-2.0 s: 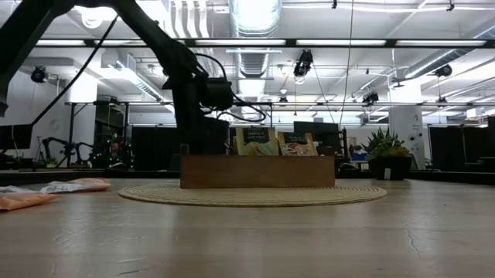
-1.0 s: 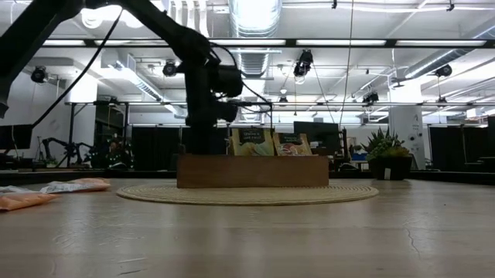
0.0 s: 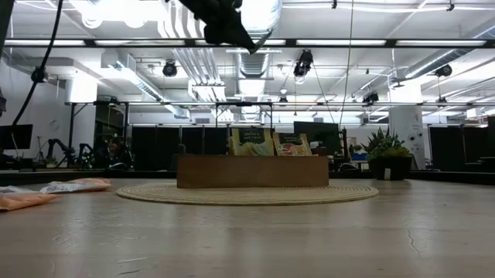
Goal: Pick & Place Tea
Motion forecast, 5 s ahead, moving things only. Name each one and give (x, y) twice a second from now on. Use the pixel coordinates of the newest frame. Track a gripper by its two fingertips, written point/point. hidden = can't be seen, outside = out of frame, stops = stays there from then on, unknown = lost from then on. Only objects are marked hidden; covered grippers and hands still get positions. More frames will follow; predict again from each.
yellow and green tea packet: (261, 41) (269, 33) (272, 28) (273, 25) (281, 13) (287, 9) (288, 10) (290, 9) (318, 10) (333, 2) (332, 4)
robot's left gripper: (254, 45)/(254, 45) (261, 36)/(261, 36) (265, 22)/(265, 22) (263, 25)/(263, 25) (270, 9)/(270, 9) (272, 7)/(272, 7) (268, 14)/(270, 11) (250, 35)/(257, 25) (248, 66)/(252, 55) (254, 79)/(254, 79) (255, 131)/(255, 131)
robot's right gripper: outside outside (273, 0)/(280, 20) outside/(294, 18) (286, 6)/(294, 21) (289, 13)/(289, 14) (289, 12)/(289, 12) (294, 10)/(294, 10) (323, 10)/(323, 11) outside (339, 2)/(339, 2)

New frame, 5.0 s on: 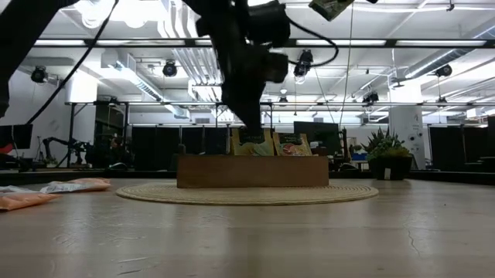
yellow and green tea packet: (332, 4) (332, 4) (332, 4) (332, 4) (332, 4) (332, 4) (330, 2) (322, 5) (308, 17) (290, 42) (271, 83)
robot's left gripper: (255, 131)/(255, 131) (255, 139)/(255, 139) (257, 155)/(257, 155) (256, 162)/(256, 162) (257, 150)/(257, 150) (258, 149)/(258, 149) (257, 124)/(257, 124) (249, 81)/(249, 81) (209, 94)/(209, 94) (197, 69)/(197, 69) (195, 68)/(195, 68)
robot's right gripper: (339, 2)/(339, 2) (338, 1)/(338, 1) (338, 1)/(338, 1) (338, 1)/(338, 1) (338, 1)/(338, 1) (338, 1)/(338, 1) (338, 1)/(338, 1) (323, 10)/(323, 10) (316, 22)/(316, 22) (299, 44)/(299, 44) (279, 85)/(279, 85)

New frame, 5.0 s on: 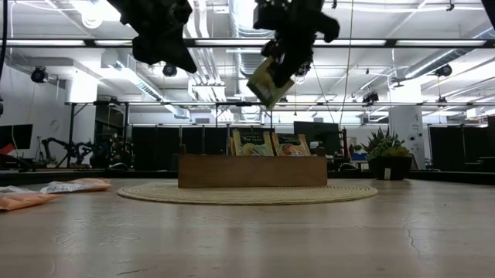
yellow and green tea packet: (271, 83) (260, 110) (260, 135) (260, 137) (261, 144) (264, 144) (261, 144) (255, 144) stops
robot's left gripper: (195, 68)/(195, 68) (196, 66)/(196, 66) (197, 66)/(197, 66) (197, 66)/(197, 66) (201, 62)/(201, 62) (201, 62)/(201, 62) (201, 62)/(201, 62) (201, 62)/(201, 62) (201, 62)/(201, 62) (220, 62)/(220, 62) (238, 100)/(238, 100)
robot's right gripper: (279, 85)/(279, 85) (267, 111)/(267, 111) (268, 136)/(268, 136) (268, 137)/(268, 137) (269, 146)/(268, 146) (273, 145)/(273, 145) (271, 145)/(270, 145) (268, 142)/(264, 142) (266, 112)/(262, 112) (274, 52)/(273, 55) (303, 7)/(303, 7)

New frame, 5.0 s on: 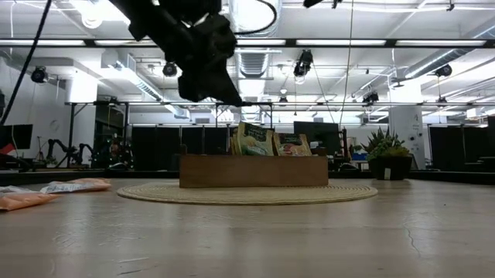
robot's left gripper: (238, 100)/(238, 100) (255, 132)/(255, 132) (245, 144)/(245, 144) (243, 146)/(243, 146) (248, 140)/(248, 140) (251, 148)/(251, 148) (250, 152)/(250, 152) (262, 138)/(262, 138) (258, 108)/(258, 108) (246, 110)/(246, 110) (234, 101)/(234, 101)
robot's right gripper: (303, 7)/(303, 7) outside (325, 22)/(325, 22) (326, 19)/(326, 19) (327, 16)/(327, 16) (328, 16)/(328, 16) (328, 16)/(328, 16) (328, 16)/(328, 16) (328, 17)/(328, 17) (319, 16)/(319, 16) (300, 28)/(300, 28)

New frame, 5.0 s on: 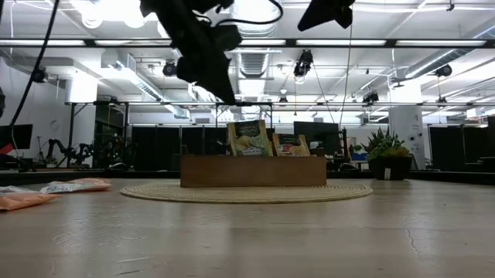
robot's left gripper: (234, 101)/(234, 101) (209, 83)/(209, 83) (201, 81)/(201, 81) (195, 75)/(195, 75) (191, 70)/(191, 70) (190, 69)/(190, 69) (190, 68)/(190, 68) (190, 68)/(190, 68) (191, 67)/(191, 67) (200, 100)/(200, 100) (225, 123)/(225, 123)
robot's right gripper: (300, 28)/(300, 28) (282, 36)/(282, 36) (253, 52)/(253, 52) (247, 89)/(247, 89) (245, 107)/(245, 107) (244, 124)/(244, 124) (248, 132)/(248, 132) (246, 128)/(246, 128) (248, 91)/(248, 91) (260, 75)/(260, 75) (266, 86)/(266, 86)

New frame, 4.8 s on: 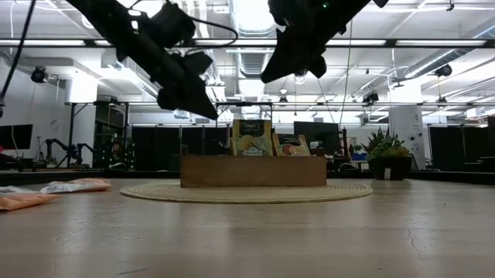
robot's left gripper: (217, 114)/(217, 114) (235, 125)/(235, 125) (235, 135)/(235, 135) (239, 147)/(239, 147) (242, 143)/(242, 143) (242, 143)/(242, 143) (242, 140)/(242, 140) (246, 134)/(246, 134) (251, 126)/(251, 126) (256, 115)/(256, 115) (252, 118)/(252, 118)
robot's right gripper: (262, 79)/(262, 79) (269, 102)/(269, 102) (254, 134)/(254, 134) (253, 138)/(253, 138) (254, 142)/(254, 142) (254, 155)/(254, 155) (252, 152)/(252, 152) (254, 147)/(254, 147) (257, 150)/(257, 150) (256, 149)/(256, 149) (260, 114)/(260, 114)

